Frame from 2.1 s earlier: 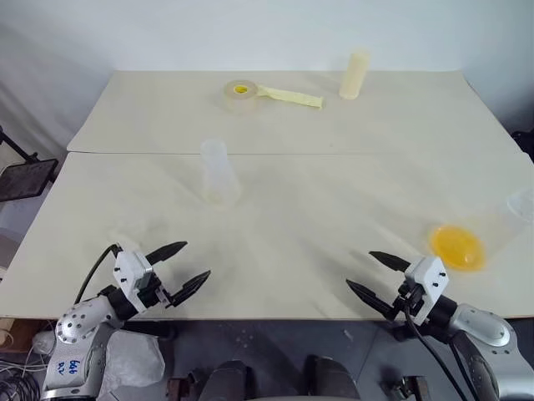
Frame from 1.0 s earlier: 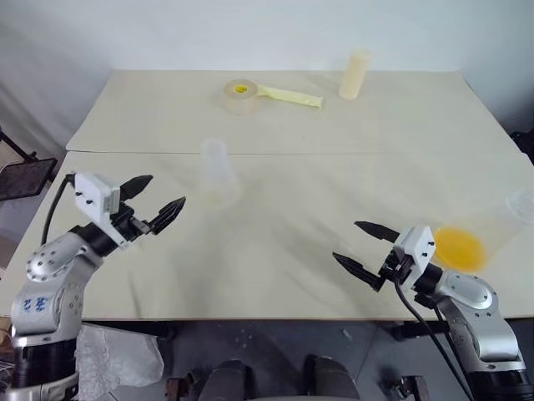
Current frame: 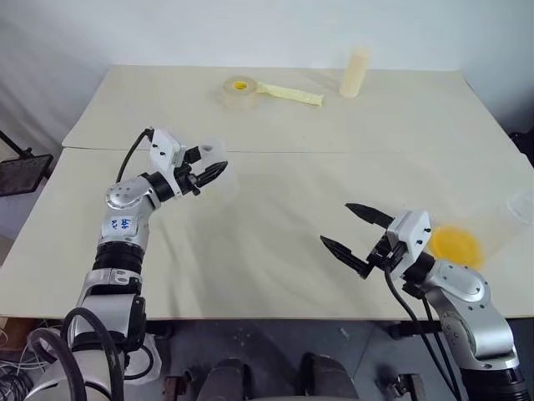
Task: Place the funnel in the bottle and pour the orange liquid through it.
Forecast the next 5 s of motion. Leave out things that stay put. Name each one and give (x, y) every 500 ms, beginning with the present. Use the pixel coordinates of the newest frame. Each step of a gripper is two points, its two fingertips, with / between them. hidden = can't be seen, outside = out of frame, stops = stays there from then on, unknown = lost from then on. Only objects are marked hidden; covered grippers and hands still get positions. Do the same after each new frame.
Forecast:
small translucent conical bottle: (219, 172) (241, 182) (269, 196) (292, 207) stops
clear funnel: (124, 231) (124, 231) (124, 231) (124, 231) (124, 231) (124, 231) (124, 231) (124, 231) (123, 231) (119, 230) (142, 201)
left gripper: (214, 147)/(228, 162) (238, 156)/(253, 175) (270, 169)/(285, 194) (295, 179)/(312, 211) (266, 173)/(282, 204) (224, 176)/(243, 206) (136, 208)/(167, 232) (76, 219)/(122, 234) (87, 218)/(121, 233) (103, 224)/(107, 226) (130, 191)/(134, 193)
right gripper: (345, 204)/(320, 236) (346, 208)/(322, 240) (348, 213)/(324, 246) (349, 217)/(326, 251) (349, 217)/(326, 251) (348, 216)/(327, 251) (343, 212)/(326, 248) (332, 206)/(320, 244) (330, 209)/(318, 246) (330, 212)/(319, 250) (335, 210)/(322, 247)

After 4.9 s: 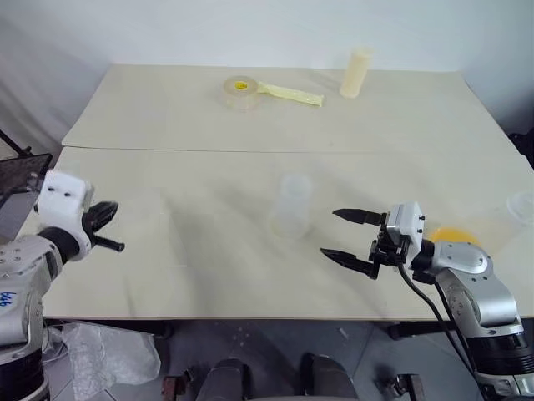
clear funnel: (127, 213) (202, 153) (267, 136) (289, 155) (283, 162) (281, 170) (290, 172) (294, 172) stops
left gripper: (114, 202)/(118, 204) (193, 145)/(195, 148) (258, 128)/(259, 130) (280, 153)/(281, 155) (273, 157)/(274, 160) (272, 164)/(272, 166) (278, 165)/(279, 168) (286, 147)/(287, 151) (237, 131)/(248, 152) (215, 150)/(226, 183) (219, 173)/(227, 208)
right gripper: (332, 212)/(320, 249) (345, 202)/(329, 239) (349, 206)/(330, 244) (352, 210)/(331, 249) (355, 214)/(331, 252) (355, 213)/(332, 251) (357, 215)/(332, 251) (358, 217)/(333, 252) (384, 215)/(352, 246) (425, 213)/(388, 237) (471, 214)/(433, 232)

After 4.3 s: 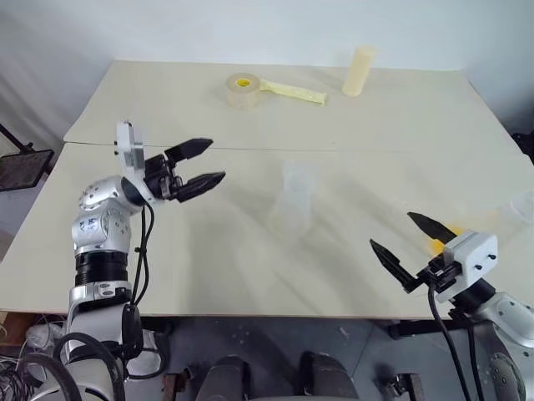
large clear conical flask: (481, 231) (481, 231) (481, 231) (481, 231) (484, 228) (465, 216) (419, 172) (384, 141) (352, 116) (350, 114) (350, 104)
left gripper: (213, 140)/(225, 173) (218, 164)/(226, 198) (222, 187)/(228, 224) (226, 205)/(229, 244) (225, 203)/(229, 242) (223, 201)/(228, 240) (224, 193)/(229, 232) (224, 190)/(229, 229) (226, 186)/(230, 226) (228, 182)/(232, 222) (228, 182)/(232, 222)
right gripper: (407, 213)/(370, 239) (452, 214)/(415, 234) (498, 215)/(460, 229) (532, 211)/(492, 219) (527, 196)/(487, 199) (502, 185)/(464, 185) (434, 149)/(405, 147) (365, 145)/(357, 125) (305, 145)/(313, 110) (304, 145)/(306, 116) (302, 140)/(301, 114)

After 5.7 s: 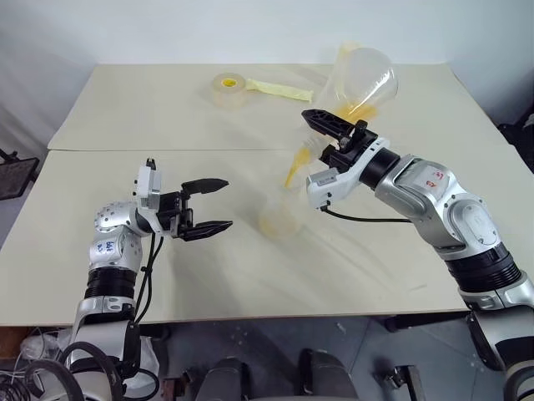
large clear conical flask: (353, 97) (350, 94) (349, 88) (348, 82) (344, 81) (345, 88) (367, 127) (389, 166) (392, 178) stops
left gripper: (229, 183)/(233, 222) (229, 183)/(233, 222) (229, 183)/(233, 221) (230, 182)/(234, 221) (230, 182)/(234, 221) (230, 182)/(234, 221) (230, 182)/(234, 221) (230, 182)/(234, 221) (228, 176)/(235, 213) (223, 169)/(235, 200) (219, 170)/(233, 199)
right gripper: (304, 138)/(301, 112) (303, 138)/(300, 114) (302, 134)/(297, 111) (301, 130)/(297, 107) (296, 131)/(292, 109) (305, 134)/(298, 112) (360, 137)/(341, 127) (416, 141)/(384, 142) (427, 139)/(389, 144) (417, 125)/(376, 142) (400, 117)/(361, 147)

